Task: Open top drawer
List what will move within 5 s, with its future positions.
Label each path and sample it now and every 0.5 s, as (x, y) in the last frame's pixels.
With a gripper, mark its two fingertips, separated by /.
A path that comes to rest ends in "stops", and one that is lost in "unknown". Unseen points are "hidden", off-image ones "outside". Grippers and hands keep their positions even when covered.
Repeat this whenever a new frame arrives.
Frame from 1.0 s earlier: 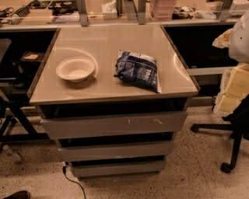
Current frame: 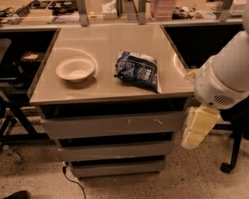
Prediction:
robot gripper with yellow fingers: (186, 77)/(188, 146) (177, 85)/(177, 151) (167, 95)/(164, 158) (150, 105)/(144, 163) (139, 109)/(131, 162) (137, 110)/(127, 161) (135, 111)/(123, 156) (133, 109)/(121, 152) (130, 110)/(120, 152) (129, 113)/(120, 158) (130, 117)/(123, 165)

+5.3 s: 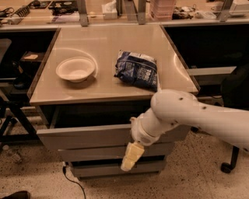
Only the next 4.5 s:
grey top drawer: (114, 123) (114, 128) (114, 131) (114, 131) (114, 131) (114, 132) (114, 138) (115, 138) (115, 140) (115, 144)
robot gripper with yellow fingers: (131, 119)/(125, 169) (139, 131)/(137, 186) (142, 135)/(140, 191) (139, 124)/(137, 177) (134, 127)/(132, 179) (132, 134)/(130, 187) (136, 140)/(132, 194) (136, 142)/(132, 197) (136, 145)/(132, 197) (141, 153)/(142, 197)

